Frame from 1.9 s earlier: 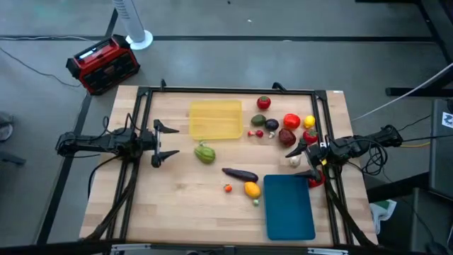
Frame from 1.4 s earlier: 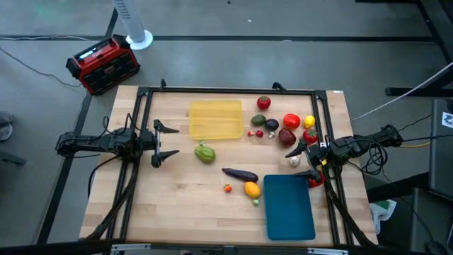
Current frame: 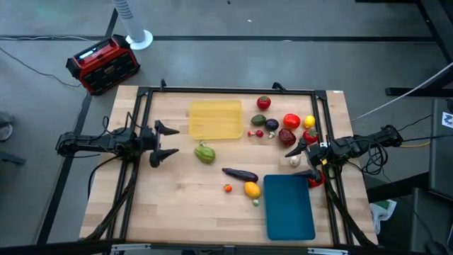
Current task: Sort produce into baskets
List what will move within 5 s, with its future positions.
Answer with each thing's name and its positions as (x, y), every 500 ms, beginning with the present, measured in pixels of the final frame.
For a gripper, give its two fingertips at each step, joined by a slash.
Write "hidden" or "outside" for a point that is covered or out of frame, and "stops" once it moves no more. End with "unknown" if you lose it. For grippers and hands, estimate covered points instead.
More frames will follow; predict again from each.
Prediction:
green chayote squash: (205, 154) (205, 154) (205, 154) (205, 154) (205, 154) (205, 154) (205, 154) (205, 154) (211, 145) (222, 130) (221, 116)
robot's left gripper: (180, 133)/(179, 150) (173, 124)/(169, 139) (192, 121)/(193, 139) (209, 135)/(210, 152) (212, 143)/(210, 160) (211, 143)/(210, 160) (209, 145)/(207, 162) (210, 150)/(207, 165) (215, 149)/(213, 162) (231, 132)/(231, 147) (222, 111)/(226, 123)
robot's right gripper: (291, 174)/(285, 157) (292, 174)/(285, 157) (292, 173)/(285, 156) (293, 172)/(286, 155) (296, 169)/(288, 151) (293, 156)/(289, 139) (291, 149)/(290, 133) (291, 149)/(290, 133) (290, 142)/(292, 128) stops

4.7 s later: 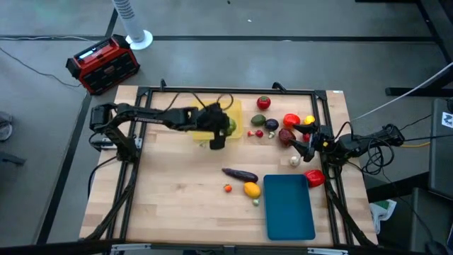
green chayote squash: (226, 125) (219, 117) stops
robot's left gripper: (230, 120)/(231, 134) (220, 112)/(224, 124) (220, 112)/(223, 124) (220, 112)/(223, 126) (221, 113)/(224, 128) (227, 114)/(230, 129) (232, 109)/(237, 124) (234, 113)/(238, 128) stops
robot's right gripper: (289, 139)/(292, 126) (288, 140)/(292, 126) (287, 141)/(291, 127) (287, 141)/(291, 127) (288, 138)/(293, 124) (285, 130)/(295, 115) (275, 126)/(285, 112) (270, 129)/(279, 116) (267, 129)/(275, 116) (267, 130)/(273, 118) (266, 126)/(272, 116)

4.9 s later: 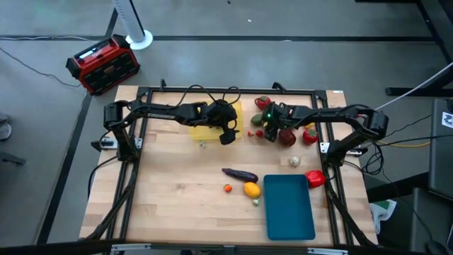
small round purple eggplant: hidden (247, 110) (239, 118) (233, 125) (231, 127) (233, 128) stops
long purple eggplant: (241, 174) (241, 174) (241, 174) (241, 174) (241, 174) (241, 174) (241, 174) (241, 174) (241, 174) (240, 173) (236, 156)
robot's left gripper: (234, 116)/(239, 131) (227, 112)/(230, 129) (217, 111)/(221, 128) (209, 121)/(212, 137) (211, 133)/(214, 151) (215, 140)/(217, 158) (228, 155)/(227, 173) (238, 164)/(237, 180) (237, 168)/(236, 181) (237, 169)/(236, 176) (232, 160)/(232, 166)
robot's right gripper: (267, 128)/(272, 118) (254, 117)/(260, 107) (233, 120)/(238, 109) (228, 131)/(232, 120) (228, 134)/(231, 122) (228, 132)/(232, 118) (234, 123)/(239, 107) (251, 114)/(256, 96) (258, 140)/(260, 122) (263, 166)/(264, 148) (260, 174)/(260, 156)

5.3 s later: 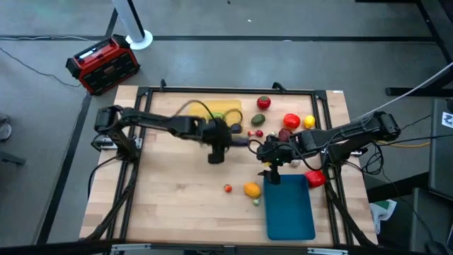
long purple eggplant: (232, 141) (219, 121) (215, 120) (213, 124) (212, 127) stops
robot's left gripper: (228, 140)/(228, 147) (215, 118)/(216, 124) (210, 117)/(212, 123) stops
robot's right gripper: (258, 174)/(259, 157) (257, 174)/(258, 157) (257, 174)/(258, 157) (253, 175)/(255, 158) (247, 178)/(251, 163) (244, 188)/(249, 172) (244, 189)/(249, 174) (247, 192)/(251, 177) (251, 192)/(255, 178) (246, 190)/(249, 180) (258, 190)/(261, 178)

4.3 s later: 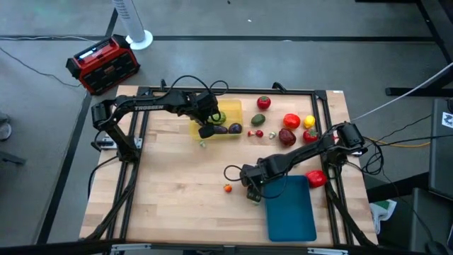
small orange-red tomato: (228, 188) (228, 188) (228, 188) (228, 188) (228, 188) (228, 188) (228, 188) (228, 188) (228, 188) (241, 185) (265, 182)
robot's left gripper: (209, 115)/(213, 127) (209, 115)/(213, 127) (209, 115)/(213, 127) (211, 118)/(214, 130) (218, 124)/(220, 137) (223, 149)/(221, 164) (230, 176)/(226, 190) (231, 181)/(227, 194) (231, 184)/(228, 191) (242, 183)/(241, 188) (267, 181)/(266, 187)
robot's right gripper: (250, 190)/(253, 180) (250, 189)/(253, 176) (274, 197)/(275, 183) (277, 202)/(277, 188) (278, 206)/(278, 187) (276, 204)/(275, 184) (271, 202)/(270, 181) (269, 203)/(268, 182) (270, 202)/(270, 182) (277, 195)/(277, 174) (280, 186)/(281, 165)

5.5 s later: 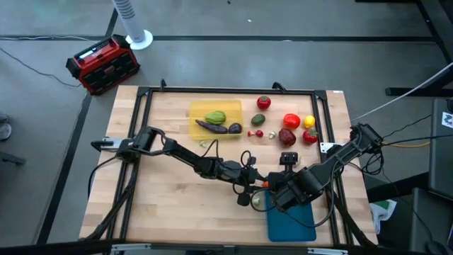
small orange-red tomato: (266, 184) hidden (271, 210) stops
robot's left gripper: (269, 183)/(268, 188) (270, 181)/(270, 186) (273, 183)/(272, 193) (265, 184)/(263, 195) (259, 195)/(256, 205) (260, 201)/(255, 210) (260, 200)/(256, 209) (259, 202)/(257, 207) (258, 204)/(258, 205) (257, 187)/(257, 187) (248, 142)/(248, 142)
robot's right gripper: (280, 186)/(280, 165) (280, 186)/(280, 165) (279, 187)/(279, 166) (279, 187)/(279, 166) (277, 188)/(277, 167) (272, 192)/(273, 171) (272, 193)/(273, 172) (273, 193)/(274, 172) (273, 193)/(274, 172) (276, 189)/(276, 168) (279, 168)/(280, 147)

